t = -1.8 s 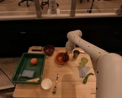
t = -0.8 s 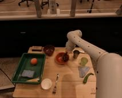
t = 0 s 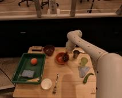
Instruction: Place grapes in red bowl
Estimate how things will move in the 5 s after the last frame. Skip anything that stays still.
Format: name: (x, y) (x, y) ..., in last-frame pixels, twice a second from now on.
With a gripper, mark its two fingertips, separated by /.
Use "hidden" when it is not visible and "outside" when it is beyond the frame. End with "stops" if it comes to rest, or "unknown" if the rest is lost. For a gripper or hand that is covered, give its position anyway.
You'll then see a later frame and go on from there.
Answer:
dark purple grapes: (65, 57) (65, 57) (65, 57) (65, 57) (65, 57) (65, 57) (65, 57) (65, 57) (64, 58) (62, 58) (62, 58)
robot's right gripper: (66, 54)/(65, 53) (66, 54)/(65, 53) (66, 54)/(65, 53) (66, 54)/(65, 53) (66, 54)/(65, 53) (66, 54)/(65, 53) (66, 55)/(64, 52) (69, 57)/(61, 49) (69, 57)/(61, 49) (69, 56)/(61, 48) (69, 56)/(61, 48)

